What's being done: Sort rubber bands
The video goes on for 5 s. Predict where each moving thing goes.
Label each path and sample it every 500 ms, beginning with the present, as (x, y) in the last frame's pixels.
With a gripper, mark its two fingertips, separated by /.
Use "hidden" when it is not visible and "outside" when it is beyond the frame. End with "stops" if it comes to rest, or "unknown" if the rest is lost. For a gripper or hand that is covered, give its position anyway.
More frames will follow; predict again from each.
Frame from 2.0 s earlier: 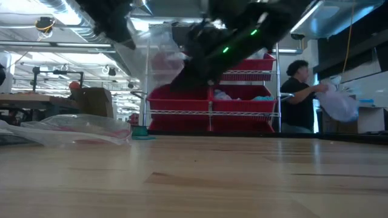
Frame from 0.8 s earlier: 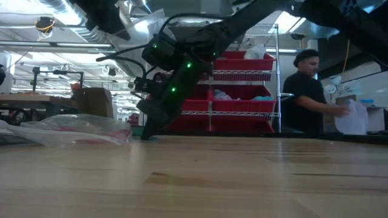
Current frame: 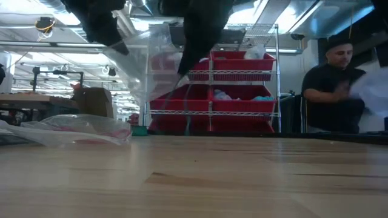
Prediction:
clear zip bag with white label: (145, 62) (149, 65) (149, 65) (149, 65) (152, 67) (167, 64) (179, 62) (186, 66) (189, 67) (185, 67) (177, 66)
teal rubber band: (174, 108) (210, 146) (210, 146) (208, 146) (220, 145) hidden hidden hidden hidden hidden (165, 21)
robot's left gripper: (128, 52)/(128, 52) (130, 56)/(130, 56) (131, 55)/(131, 55) (131, 55)/(131, 55) (132, 57)/(132, 57) (144, 60)/(144, 60) (154, 55)/(154, 55) (160, 56)/(160, 56) (164, 59)/(164, 59) (164, 56)/(164, 56) (163, 49)/(163, 49)
robot's right gripper: (179, 79)/(179, 79) (224, 119)/(224, 119) (214, 138)/(222, 137) (211, 159)/(214, 158) (219, 143)/(219, 143) (214, 45)/(214, 45) outside outside outside (174, 10)/(174, 10) (180, 28)/(180, 28)

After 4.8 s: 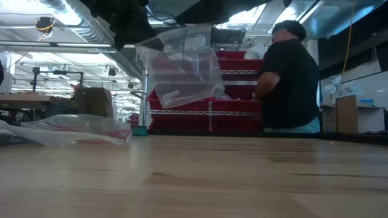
clear zip bag with white label: (182, 67) (170, 65) (158, 62) (144, 59) (133, 55) (133, 53) (133, 61) (146, 76) (166, 92) (180, 100) (183, 95)
teal rubber band: (165, 21) hidden hidden hidden hidden hidden (149, 88) (159, 99) (176, 118) (189, 127) (194, 122)
teal rubber band: (139, 128) (139, 128) (139, 128) (139, 128) (139, 128) hidden (144, 97) (168, 109) (207, 130) (231, 142) (231, 142)
teal rubber band: (139, 129) (139, 129) (139, 129) (139, 129) (139, 129) hidden (168, 97) (194, 110) (238, 132) (264, 145) (264, 145)
robot's left gripper: (163, 48)/(163, 48) (163, 49)/(163, 49) (153, 56)/(153, 56) (127, 42)/(127, 42) (125, 42)/(125, 42) (125, 43)/(125, 43) (122, 46)/(122, 46) (123, 50)/(123, 50) (150, 64)/(150, 64) (162, 82)/(162, 82) (166, 78)/(166, 78)
robot's right gripper: (176, 20)/(176, 20) (182, 34)/(183, 35) (181, 20)/(184, 24) (180, 50)/(184, 54) (126, 108)/(138, 111) (118, 135)/(127, 137) (138, 105)/(139, 105) (187, 78)/(187, 78) (246, 118)/(246, 118) (267, 111)/(267, 114) (234, 124)/(235, 123)

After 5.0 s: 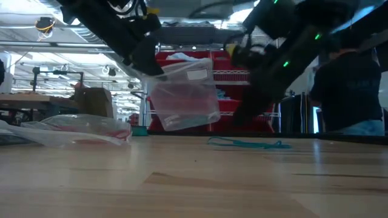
clear zip bag with white label: (183, 95) (183, 95) (184, 96) (184, 96) (184, 95) (185, 94) (185, 92) (185, 92) (188, 92) stops
teal rubber band: (194, 122) (194, 122) (194, 122) (195, 122) (196, 121) (198, 119) (199, 117) (199, 117) (204, 116) stops
teal rubber band: (231, 142) (228, 141) (223, 143) (212, 92) (190, 29) (181, 34) (176, 56) (176, 59) (181, 60) (185, 64) (188, 69)
robot's left gripper: (166, 78)/(166, 78) (166, 79)/(166, 79) (166, 79)/(166, 79) (166, 79)/(166, 79) (166, 78)/(166, 78) (168, 76)/(168, 76) (169, 76)/(169, 76) (168, 76)/(168, 76) (171, 74)/(171, 74) (174, 72)/(174, 72) (174, 71)/(174, 71)
robot's right gripper: (234, 124)/(235, 123) (218, 147)/(221, 147) (218, 155)/(219, 154) (200, 83)/(200, 84) (187, 6)/(187, 7) (180, 14)/(180, 14) (171, 28)/(171, 29) (172, 32)/(173, 32) (174, 38)/(174, 38) (173, 32)/(173, 32) (177, 42)/(177, 43)

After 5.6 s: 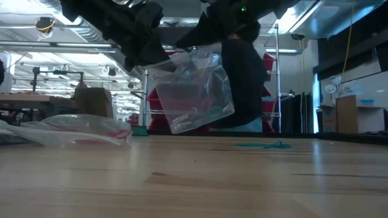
teal rubber band: (193, 74) (197, 103) (199, 120) (199, 121) (199, 122) (199, 123) (200, 122) (200, 122) (201, 121) (202, 120) (203, 119)
teal rubber band: (264, 145) (264, 145) (264, 145) (264, 145) (264, 145) (254, 111) (228, 28) (184, 21) (186, 22) (184, 25) (181, 29)
robot's right gripper: (177, 46)/(177, 46) (189, 52)/(188, 53) (247, 46)/(242, 54) (271, 138)/(270, 137) (268, 159)/(268, 159) (252, 126)/(252, 126) (204, 6)/(204, 6) outside (181, 7)/(181, 7) (175, 18)/(175, 18) (174, 9)/(174, 9)

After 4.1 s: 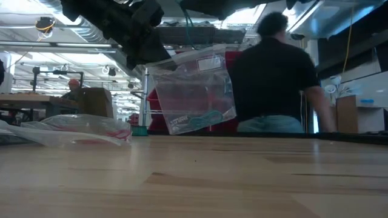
clear zip bag with white label: (193, 90) (194, 89) (195, 87) (194, 89) (191, 94) (191, 94) (188, 93) (184, 91) (180, 88) stops
teal rubber band: (207, 117) (208, 116) (210, 115) (208, 116) (204, 122) (204, 122) (201, 121) (195, 119) (190, 118) stops
teal rubber band: (201, 121) (202, 120) (204, 119) (202, 120) (198, 124) (198, 124) (194, 123) (188, 122) (181, 121) stops
teal rubber band: (187, 22) (184, 26) (181, 30) (180, 37) (184, 56) (185, 101) (181, 125) (176, 123) (171, 121) stops
robot's left gripper: (176, 68)/(176, 68) (176, 68)/(176, 68) (177, 66)/(177, 66) (177, 67)/(177, 67) (174, 72)/(174, 72) (174, 72)/(174, 72) (173, 69)/(173, 69) (164, 64)/(164, 64) stops
robot's right gripper: (180, 6)/(180, 6) (176, 19)/(176, 19) (174, 10)/(174, 10) (177, 20)/(177, 20) (178, 21)/(178, 21) (180, 31)/(181, 32) (190, 27)/(192, 30) (232, 55)/(229, 58) (215, 63)/(214, 66) (207, 56)/(206, 59) (203, 61)/(203, 61)

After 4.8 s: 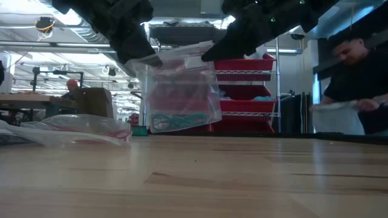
clear zip bag with white label: (180, 88) (179, 89) (179, 90) (179, 91) (181, 92) (187, 98) (182, 99) (178, 100) (178, 101) (177, 102) (163, 108)
teal rubber band: (190, 119) (193, 120) (196, 120) (199, 120) (200, 119) (202, 118) (198, 123) (196, 127) (195, 128) (195, 129) (183, 133)
teal rubber band: (181, 122) (184, 123) (186, 124) (188, 125) (190, 124) (192, 123) (186, 127) (183, 129) (182, 130) (182, 131) (170, 134)
teal rubber band: (170, 122) (172, 125) (174, 127) (176, 129) (176, 129) (178, 128) (171, 130) (166, 132) (166, 132) (166, 132) (152, 133)
robot's left gripper: (161, 66)/(161, 66) (169, 34)/(169, 30) (194, 41)/(196, 31) (204, 52)/(206, 44) (204, 48)/(204, 48) (198, 58)/(198, 57) (198, 59)/(198, 59) (198, 59)/(198, 59) (198, 59)/(198, 59) (196, 63)/(196, 62) (179, 81)/(179, 80)
robot's right gripper: (203, 60)/(203, 60) (204, 63)/(204, 63) (202, 61)/(202, 61) (202, 60)/(202, 60) (202, 60)/(202, 60) (202, 60)/(202, 60) (199, 51)/(199, 54) (201, 54)/(202, 57) (201, 55)/(201, 55) (202, 59)/(202, 59) (204, 62)/(204, 62)

